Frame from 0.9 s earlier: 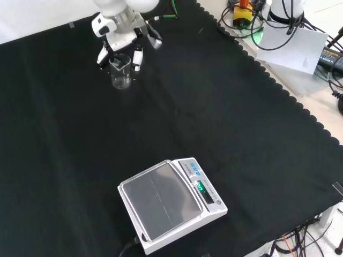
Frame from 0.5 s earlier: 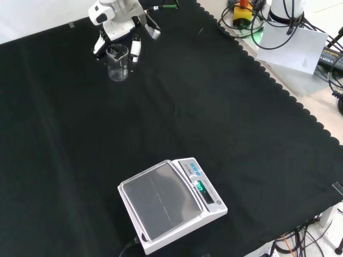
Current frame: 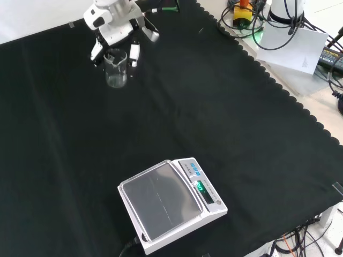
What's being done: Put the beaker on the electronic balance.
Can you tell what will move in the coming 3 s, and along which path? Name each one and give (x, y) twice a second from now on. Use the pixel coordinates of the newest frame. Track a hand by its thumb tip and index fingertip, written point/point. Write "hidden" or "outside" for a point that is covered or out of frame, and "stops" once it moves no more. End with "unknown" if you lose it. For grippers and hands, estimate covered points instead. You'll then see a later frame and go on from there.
clear glass beaker: (116, 69) (118, 98) (136, 137) (152, 161) (163, 173) (166, 178) (167, 178)
white five-fingered robot hand: (131, 74)/(99, 66) (135, 103)/(100, 100) (153, 140)/(118, 144) (170, 161)/(136, 170) (180, 171)/(149, 182) (182, 176)/(151, 188) (186, 175)/(148, 194)

